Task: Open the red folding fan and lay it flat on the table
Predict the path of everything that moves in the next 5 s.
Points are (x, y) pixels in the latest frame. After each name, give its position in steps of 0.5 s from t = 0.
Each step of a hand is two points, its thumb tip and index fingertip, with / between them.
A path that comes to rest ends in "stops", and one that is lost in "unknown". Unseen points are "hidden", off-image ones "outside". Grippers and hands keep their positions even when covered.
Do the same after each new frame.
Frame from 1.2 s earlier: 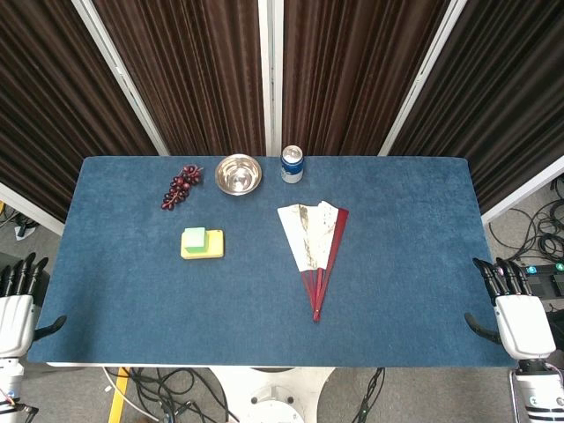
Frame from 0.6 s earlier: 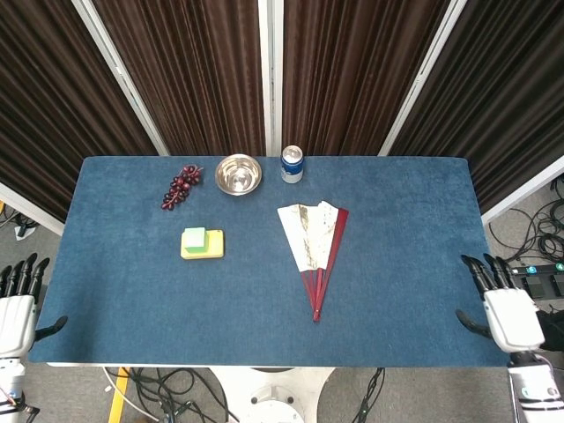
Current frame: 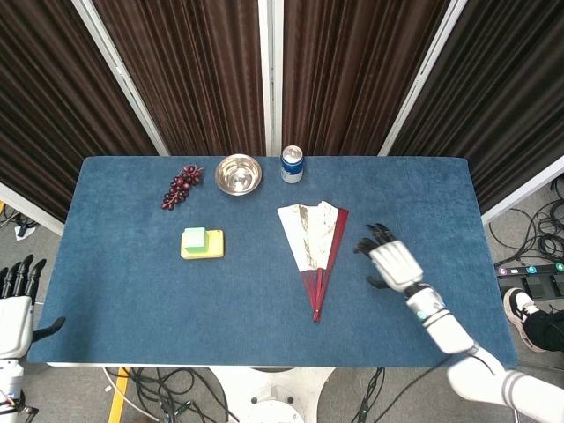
red folding fan: (314, 245) (313, 245) (309, 243) (308, 242) (308, 237) (290, 232) (270, 233) (261, 234) (255, 234) (253, 231) (265, 219)
left robot hand: (64, 318)/(45, 260) (63, 318)/(43, 260) (64, 316)/(44, 258) (85, 299)/(66, 239) (146, 274)/(132, 208) (204, 261)/(207, 199) (233, 259)/(242, 209) (247, 253)/(248, 216) (233, 244)/(241, 223) (219, 239)/(227, 225) (201, 234)/(201, 222)
right robot hand: (368, 278)/(355, 251) (338, 270)/(326, 247) (325, 264)/(315, 250) (315, 258)/(304, 247) (305, 247)/(292, 235) (287, 241)/(275, 229) (266, 241)/(254, 229) (258, 241)/(246, 228) (256, 240)/(244, 226) (262, 234)/(251, 221) (293, 230)/(279, 215)

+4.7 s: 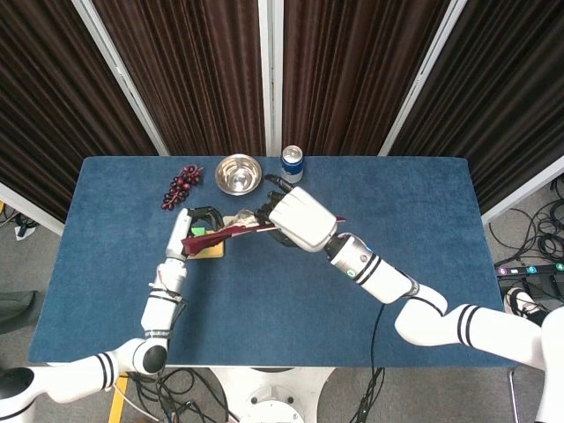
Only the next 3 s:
red folding fan: (256, 227) (271, 214) (279, 204) (300, 225) (325, 245) (329, 256) (329, 258)
left robot hand: (214, 238)/(220, 226) (193, 232)/(189, 220) (183, 229)/(178, 217) (200, 241)/(198, 226) (215, 254)/(223, 211) (212, 261)/(219, 209) (147, 251)/(139, 194)
right robot hand: (269, 232)/(257, 218) (309, 229)/(293, 212) (323, 233)/(311, 219) (361, 244)/(349, 229) (388, 261)/(366, 219) (420, 282)/(395, 231) (451, 281)/(443, 228)

